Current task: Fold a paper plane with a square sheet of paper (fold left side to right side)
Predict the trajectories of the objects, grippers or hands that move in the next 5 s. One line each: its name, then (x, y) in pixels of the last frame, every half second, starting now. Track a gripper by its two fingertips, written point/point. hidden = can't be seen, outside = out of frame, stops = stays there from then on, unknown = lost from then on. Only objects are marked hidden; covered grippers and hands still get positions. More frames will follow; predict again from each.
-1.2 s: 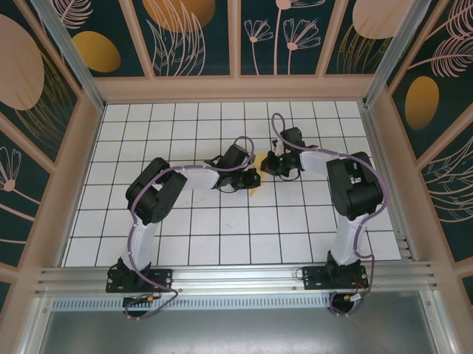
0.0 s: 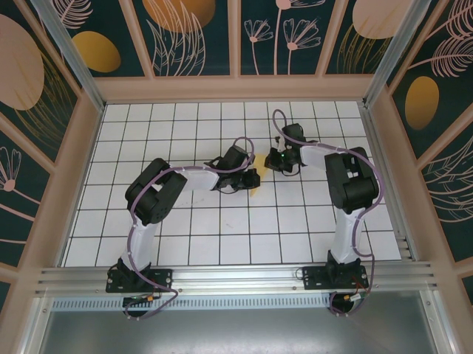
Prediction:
yellow paper plane: (259, 169) (259, 169) (259, 169) (259, 169) (259, 169) (260, 169) (260, 170) (253, 174) (256, 181) (259, 185) (261, 175)
robot's left gripper: (258, 184)/(258, 184) (258, 184)/(259, 184) (258, 183)/(259, 183) (258, 183)/(258, 183) (258, 183)/(259, 183) (257, 185)/(262, 184) (237, 165)/(246, 164) (226, 165)/(237, 163) (212, 159)/(225, 156) (202, 158)/(221, 154) (198, 160)/(219, 155)
robot's right gripper: (267, 166)/(267, 166) (266, 163)/(267, 164) (268, 159)/(268, 159) (269, 156)/(270, 156) (276, 148)/(277, 149) (284, 142)/(289, 145) (263, 154)/(278, 160) (264, 174)/(264, 174) (262, 184)/(263, 184) (267, 175)/(279, 177) (254, 195)/(265, 196)

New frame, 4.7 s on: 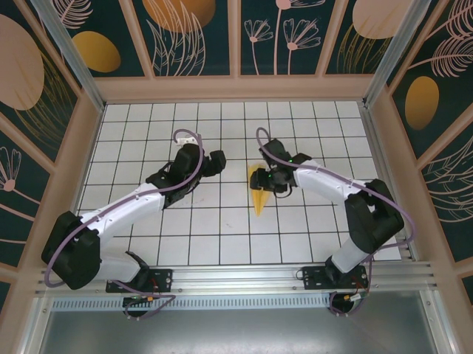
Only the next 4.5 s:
yellow paper plane: (259, 185) (261, 169) (263, 153) (264, 143) stops
robot's left gripper: (199, 160)/(219, 155) (197, 160)/(218, 156) (193, 159)/(218, 154) (193, 160)/(218, 156) (196, 162)/(221, 158) (191, 155)/(217, 151) (143, 155)/(171, 148) (118, 171)/(144, 161) (121, 170)/(148, 163) (120, 164)/(147, 157)
robot's right gripper: (255, 185)/(269, 187) (256, 196)/(263, 197) (259, 171)/(259, 171) (265, 148)/(266, 148) (264, 151)/(268, 151) (268, 137)/(280, 137) (313, 149)/(340, 157) (328, 166)/(353, 174) (322, 160)/(346, 166) (321, 158)/(346, 163)

